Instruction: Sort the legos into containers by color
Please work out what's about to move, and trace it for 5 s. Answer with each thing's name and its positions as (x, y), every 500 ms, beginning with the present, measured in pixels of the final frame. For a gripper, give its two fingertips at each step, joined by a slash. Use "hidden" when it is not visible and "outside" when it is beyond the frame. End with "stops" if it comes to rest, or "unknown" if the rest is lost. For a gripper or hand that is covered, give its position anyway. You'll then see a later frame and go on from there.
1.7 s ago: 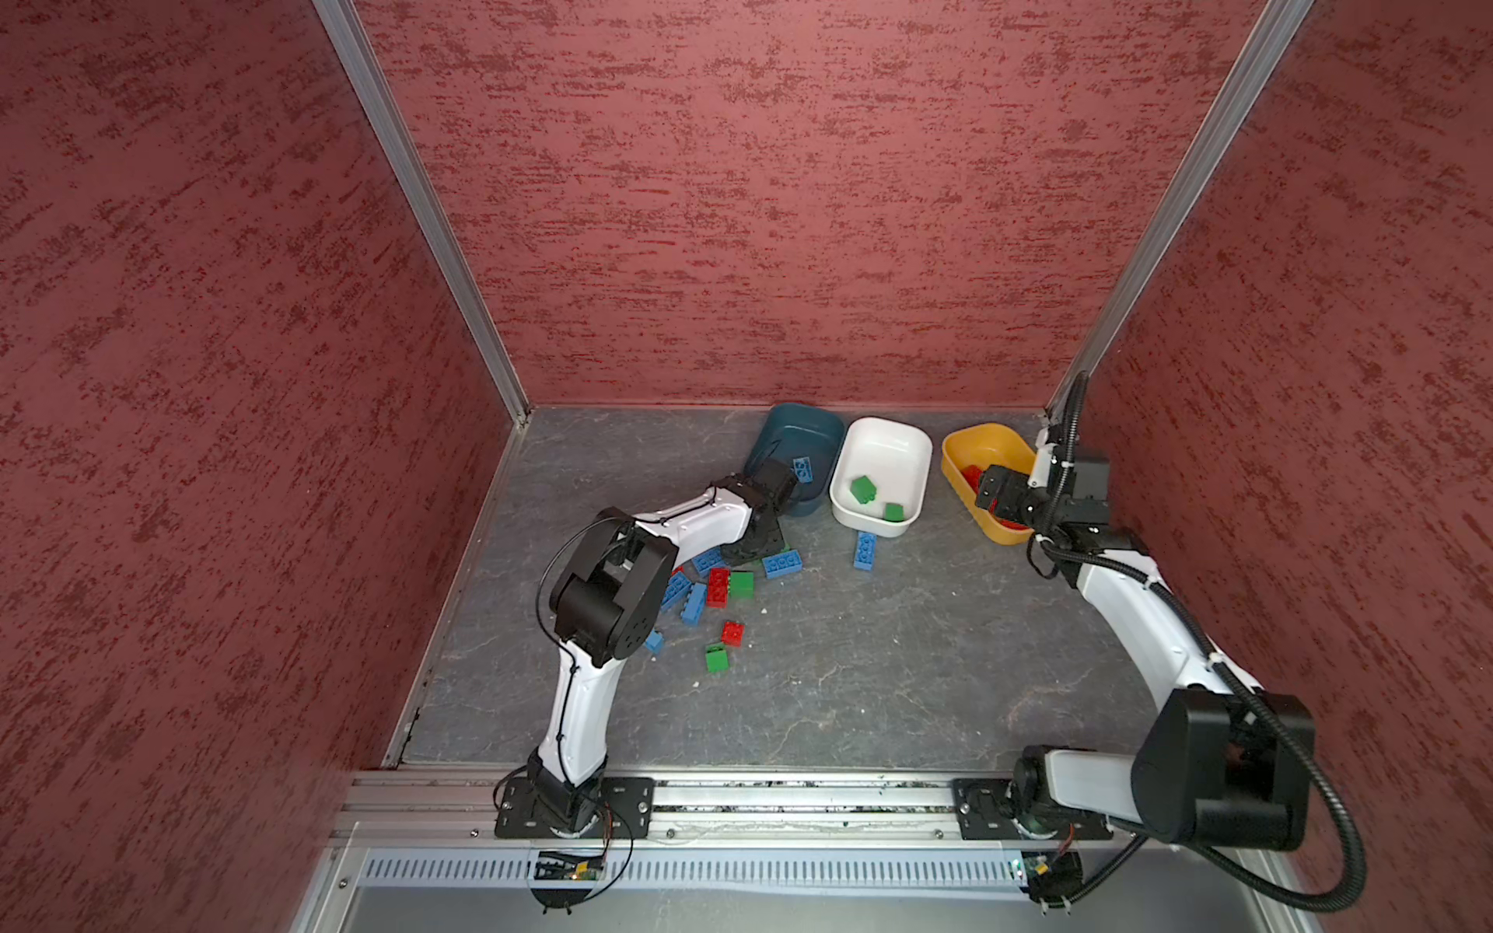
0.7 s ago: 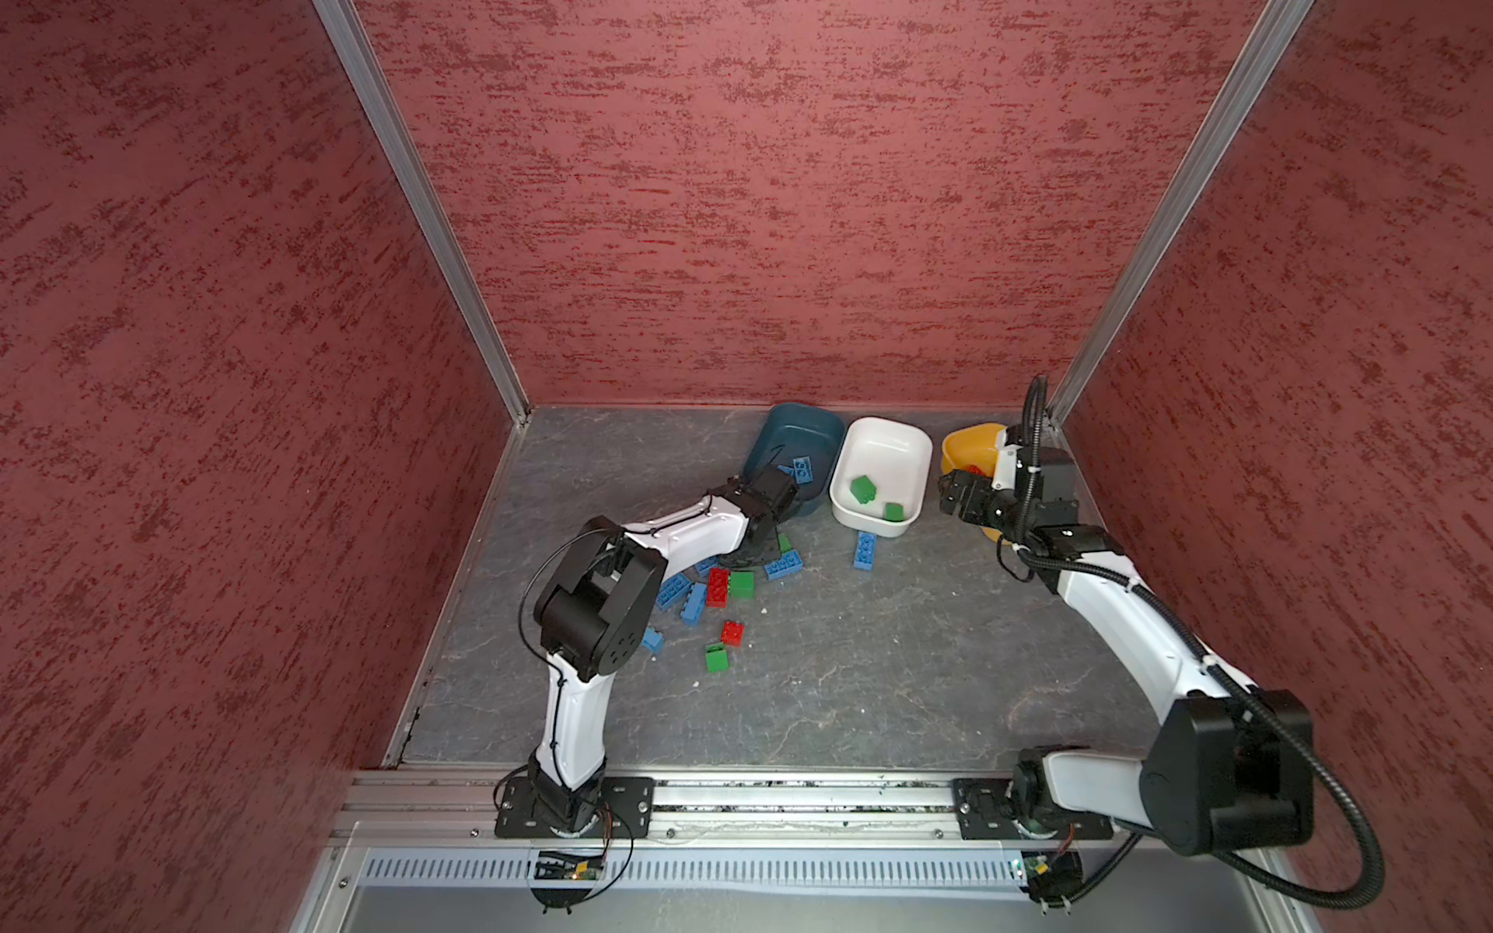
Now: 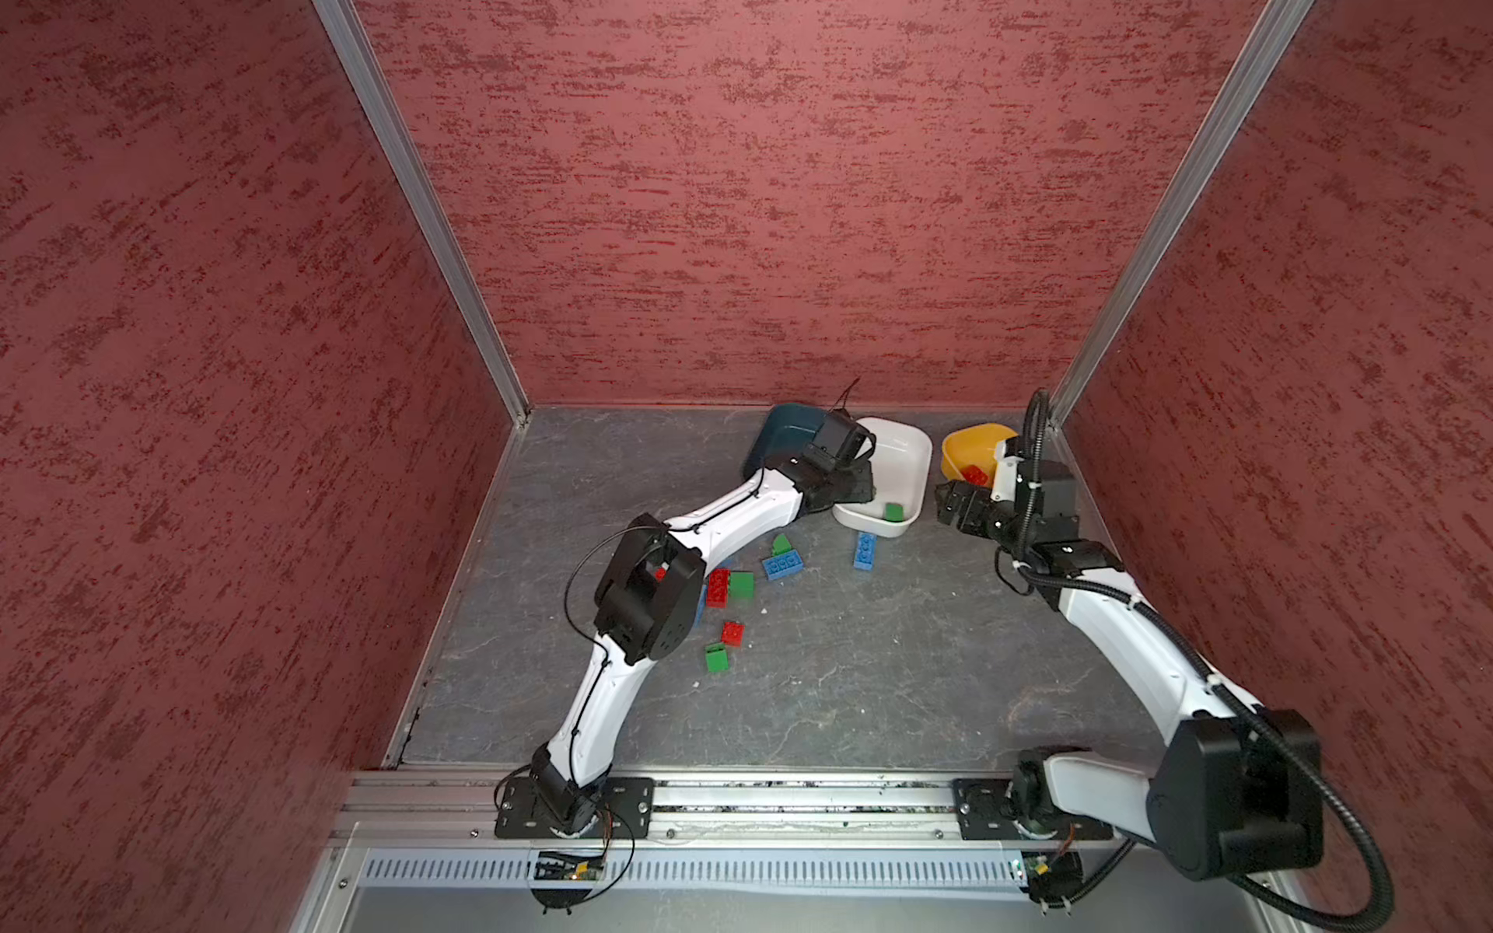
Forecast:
robot's left gripper: (854, 482)/(868, 481) (867, 489)/(907, 493) (799, 488)/(853, 489) (696, 522)/(749, 507) (664, 542)/(716, 520) (667, 545)/(719, 524) (690, 542)/(744, 530) (748, 535)/(800, 547) (779, 547)/(821, 581) (789, 556)/(820, 593) (798, 576)/(817, 599)
robot's right gripper: (936, 489)/(987, 501) (926, 497)/(976, 508) (860, 521)/(905, 524) (756, 548)/(796, 537) (758, 553)/(792, 539) (766, 552)/(783, 544) (801, 535)/(818, 530) (875, 497)/(892, 496) (872, 457)/(888, 456) (857, 452)/(903, 449) (873, 476)/(924, 480)

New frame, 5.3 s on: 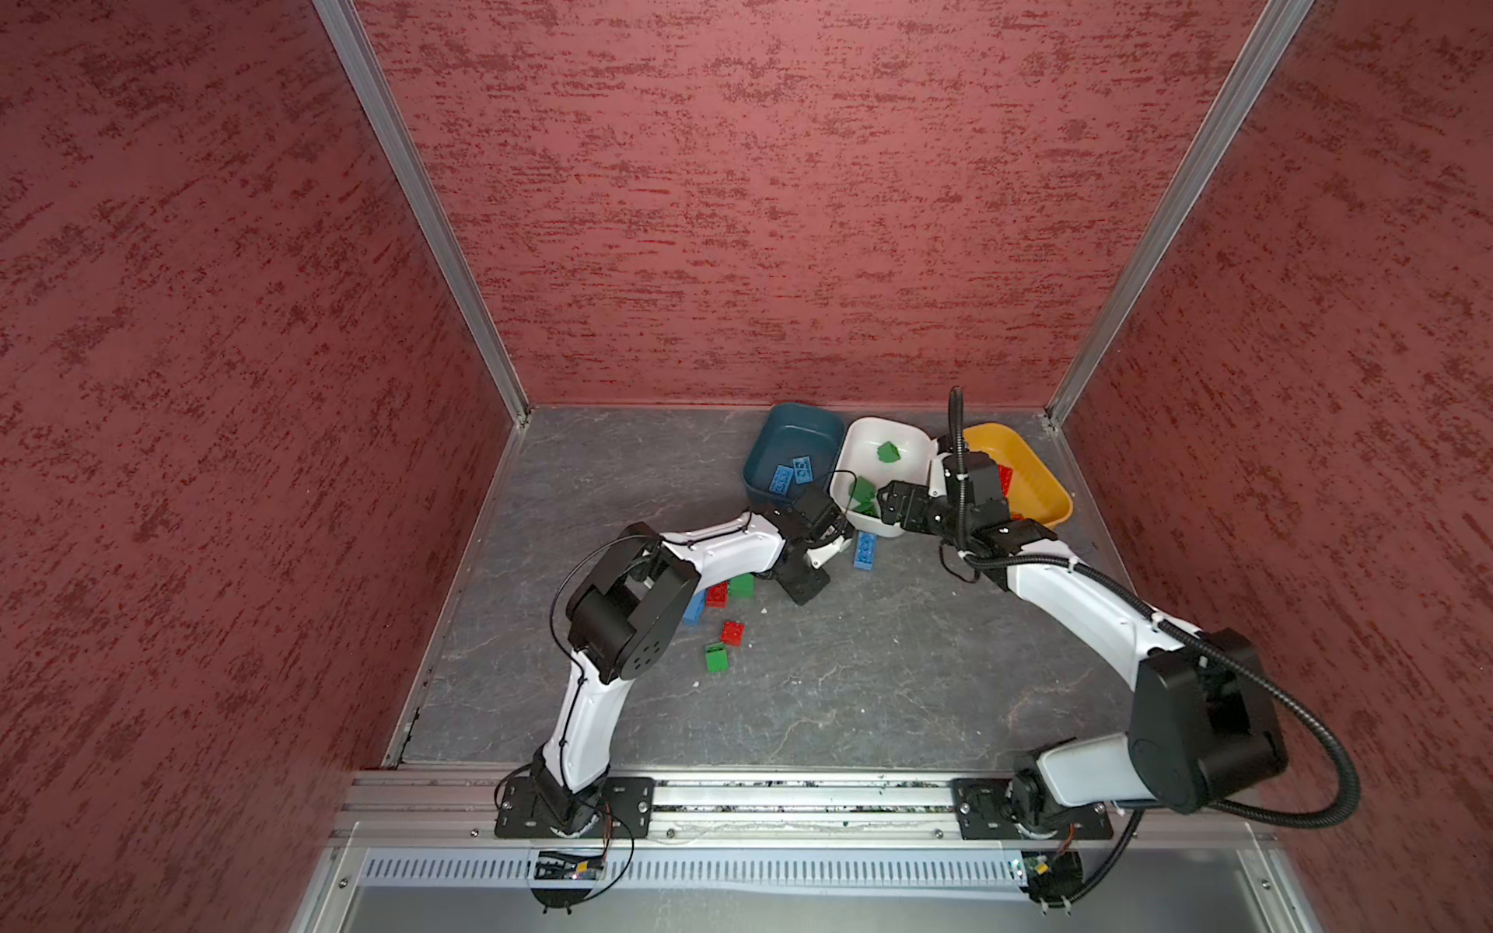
robot's left gripper: (801, 579)/(814, 595) (797, 577)/(808, 588) (779, 486)/(794, 490) (781, 446)/(795, 445) (776, 446)/(819, 443) (790, 471)/(841, 482) (827, 537)/(879, 554) (839, 545)/(884, 558) (858, 551)/(879, 556) (852, 560)/(867, 564) (803, 500)/(818, 499)
robot's right gripper: (880, 494)/(929, 502) (879, 488)/(928, 498) (884, 496)/(932, 507) (891, 495)/(940, 506) (894, 504)/(944, 515) (894, 505)/(944, 517) (896, 498)/(945, 512) (916, 503)/(967, 521) (956, 532)/(1006, 560) (919, 568)/(965, 584) (897, 560)/(939, 571)

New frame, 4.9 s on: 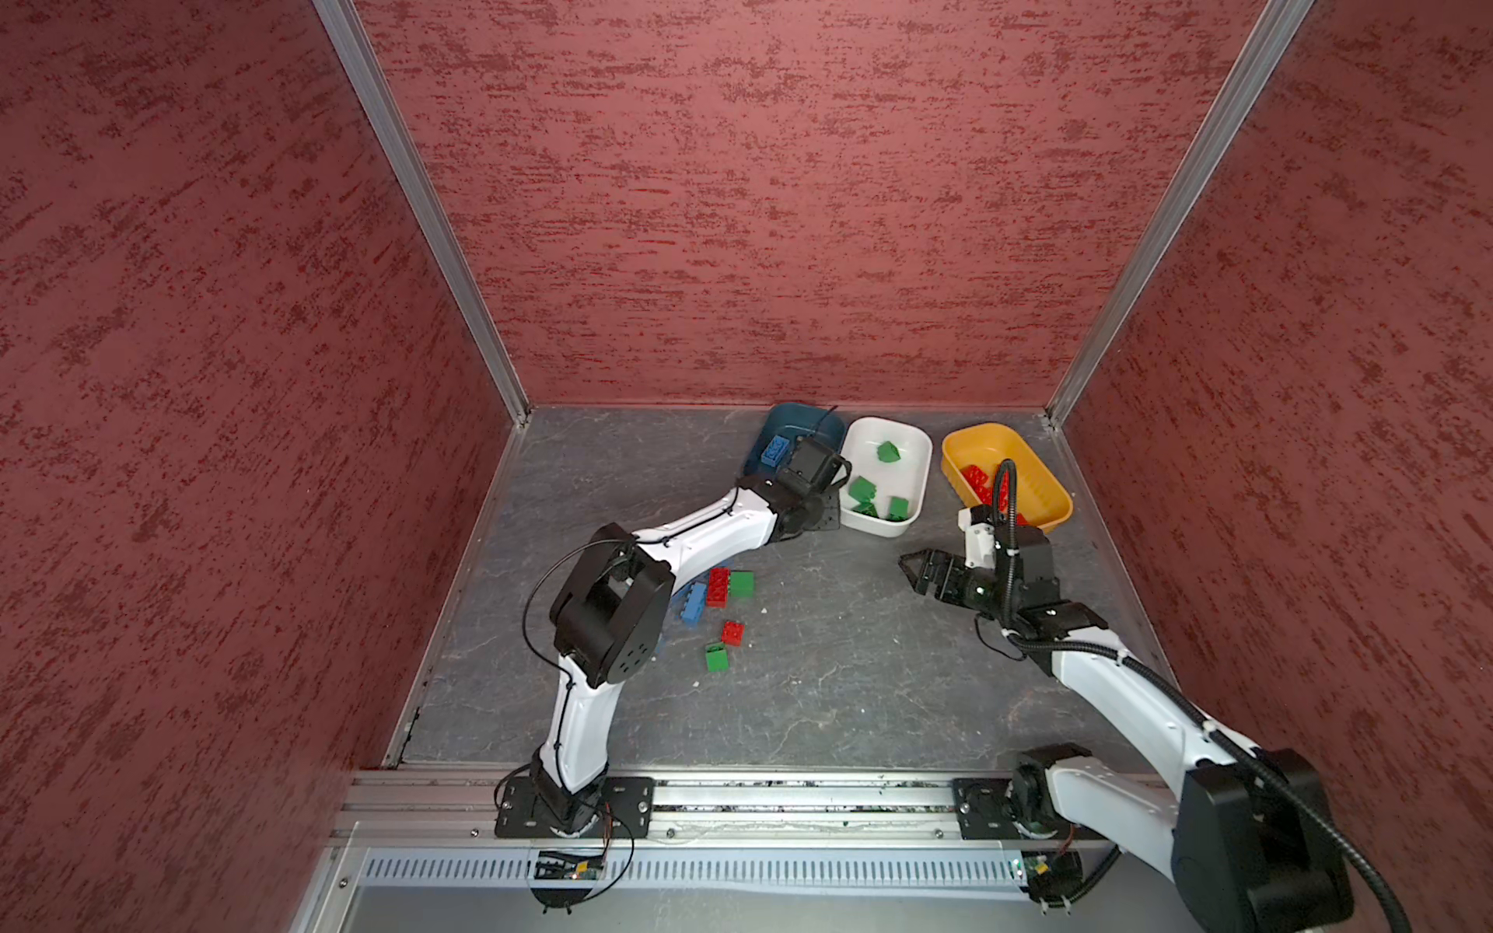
small green brick: (742, 583) (742, 583) (742, 583) (742, 583) (742, 583) (738, 583) (739, 589) (791, 547) (849, 501) hidden hidden
long blue brick: hidden (669, 590) hidden hidden (669, 590) (669, 590) (669, 590) (669, 592) (693, 601) (718, 612) (723, 616)
long blue brick: (693, 602) (693, 602) (693, 602) (693, 602) (693, 602) (693, 602) (693, 602) (693, 602) (708, 613) (721, 629) (723, 634)
robot's left gripper: (814, 510)/(830, 510) (797, 466)/(811, 463) (798, 439)/(822, 430) (772, 451)/(816, 436) (684, 505)/(734, 486) (626, 549)/(675, 521) (627, 577)/(675, 550) (651, 579)/(697, 554) (690, 581)/(737, 561) (739, 594)/(789, 579) (728, 597)/(779, 583)
robot's right gripper: (899, 561)/(941, 572) (889, 555)/(929, 566) (881, 549)/(918, 559) (811, 581)/(848, 566) (744, 600)/(765, 565) (727, 607)/(739, 574) (731, 604)/(736, 588) (771, 586)/(779, 570) (852, 495)/(866, 488) (867, 467)/(882, 465) (855, 465)/(889, 460)

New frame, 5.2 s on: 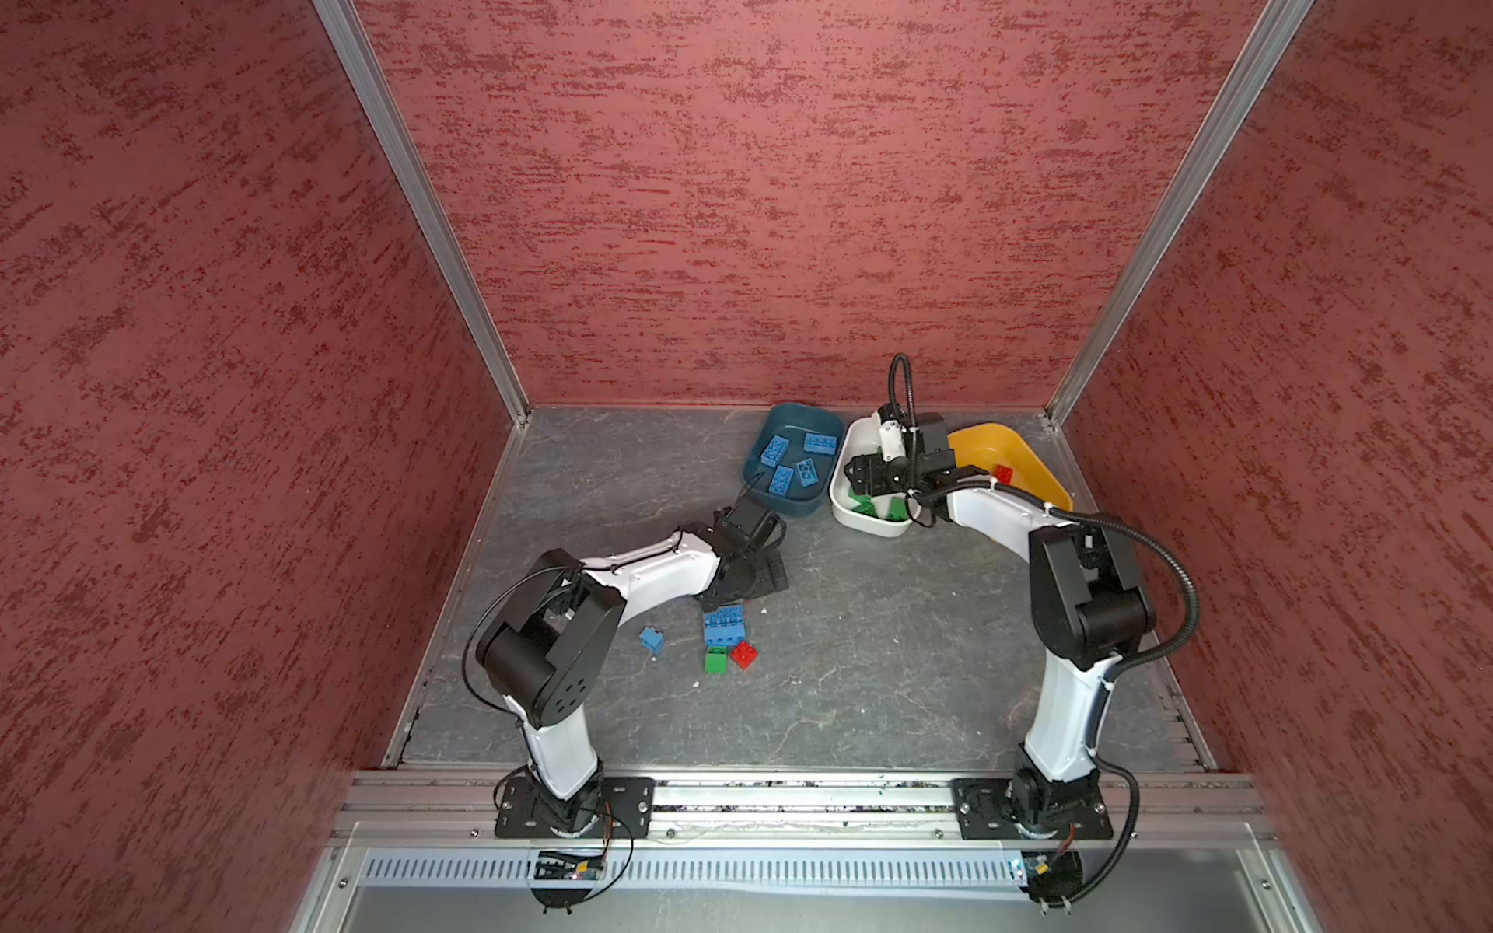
long red brick: hidden (746, 583) hidden hidden hidden (825, 559) hidden hidden hidden (1036, 506) hidden
robot's left gripper: (725, 596)/(777, 582) (687, 573)/(738, 551) (648, 584)/(699, 556) (642, 590)/(692, 561) (646, 592)/(697, 565) (702, 568)/(756, 555) (764, 542)/(818, 546) (763, 542)/(817, 548) (740, 552)/(794, 552) (717, 591)/(773, 589) (701, 641)/(752, 636)
robot's right gripper: (846, 470)/(885, 464) (776, 535)/(814, 523) (737, 579)/(767, 563) (729, 584)/(751, 569) (750, 588)/(763, 577) (813, 564)/(828, 557) (925, 503)/(941, 505) (1002, 478)/(1017, 482) (1016, 488)/(1045, 492) (993, 462)/(1043, 475) (962, 449)/(1009, 460)

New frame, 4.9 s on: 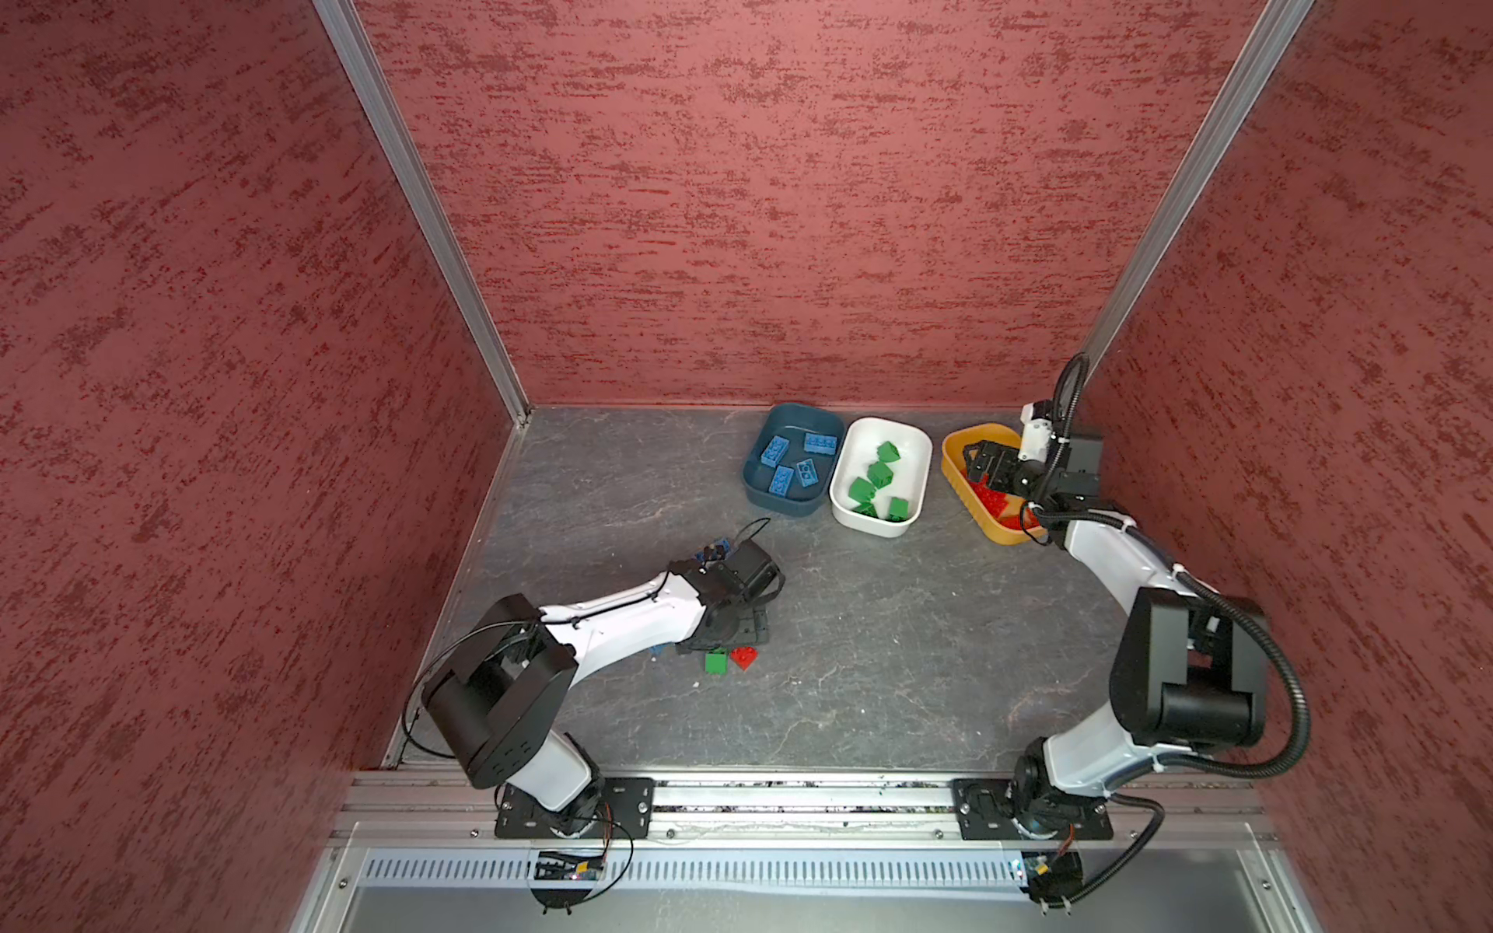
robot's left gripper: (700, 636)/(753, 631) (711, 641)/(748, 636) (722, 627)/(759, 624) (774, 545)/(809, 541) (785, 477)/(818, 473) (779, 436)/(818, 433) (775, 455)/(823, 455) (732, 518)/(785, 515) (695, 641)/(734, 623) (703, 676)/(724, 649) (718, 670)/(730, 651)
robot's right gripper: (968, 449)/(1015, 461) (946, 450)/(993, 458) (918, 462)/(963, 468) (891, 482)/(934, 489) (863, 510)/(907, 520) (875, 509)/(922, 518) (844, 539)/(887, 531) (825, 542)/(870, 536) (835, 521)/(882, 523) stops

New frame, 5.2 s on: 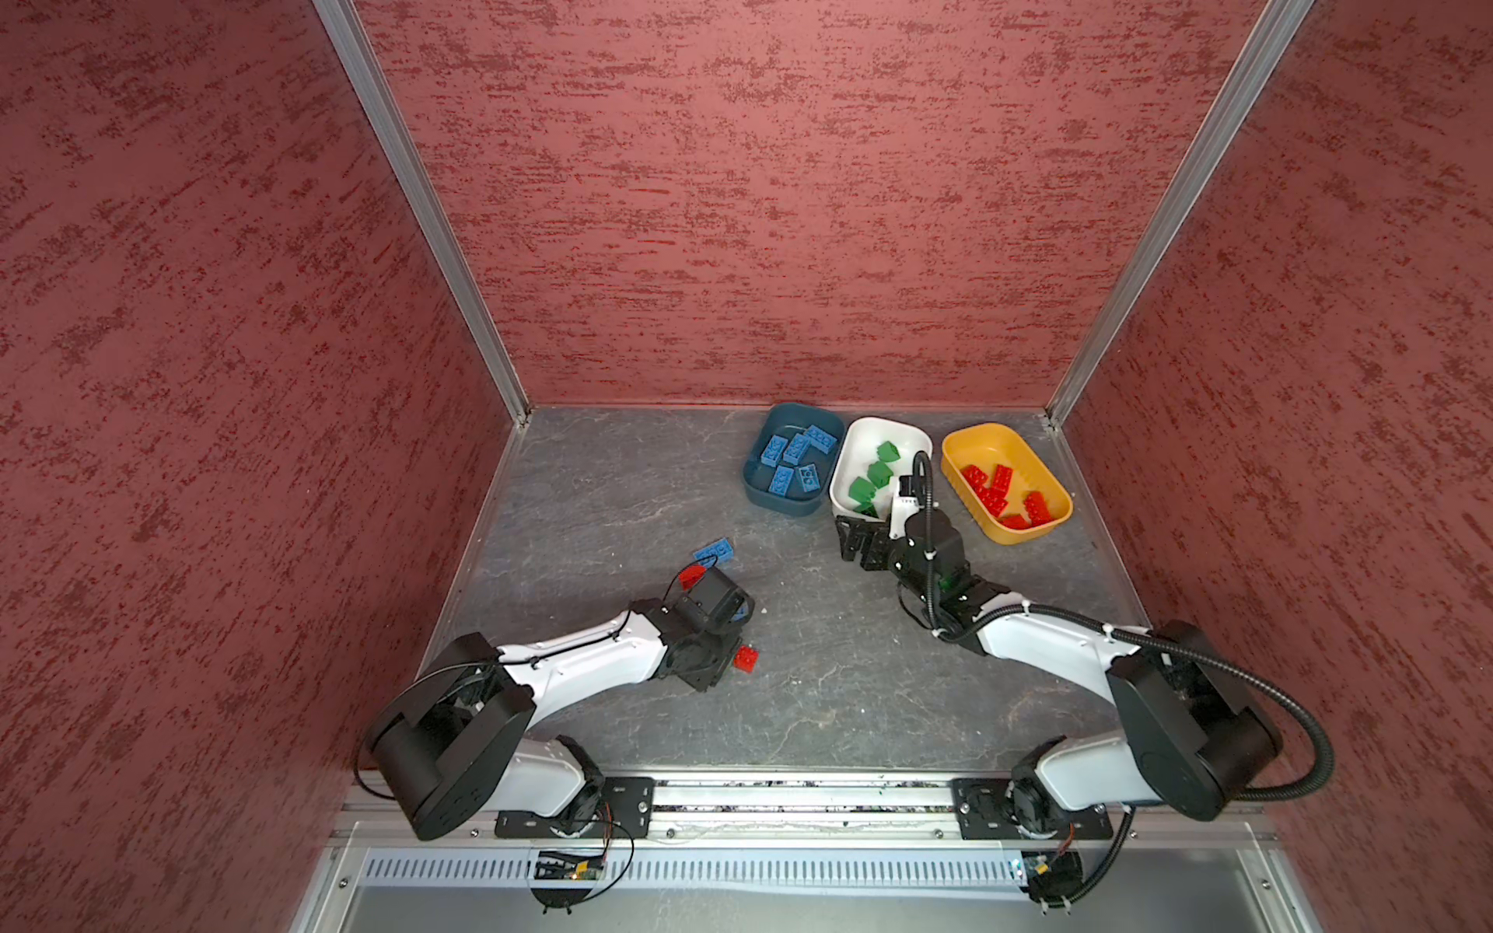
robot's left gripper: (721, 666)/(732, 648) (785, 563)/(799, 553) (861, 491)/(876, 486) (876, 487)/(897, 481) (856, 487)/(901, 476) (750, 498)/(800, 481) (640, 546)/(688, 514) (608, 584)/(654, 544) (622, 573)/(669, 538) (661, 555)/(711, 529) (648, 572)/(700, 546)
robot's right gripper: (840, 518)/(888, 520) (876, 526)/(926, 535) (902, 535)/(954, 550) (913, 544)/(967, 558) (879, 559)/(932, 558) (808, 595)/(848, 572) (741, 667)/(762, 623) (742, 667)/(751, 642) (760, 662)/(766, 644) (867, 550)/(881, 542) (998, 487)/(1016, 490)

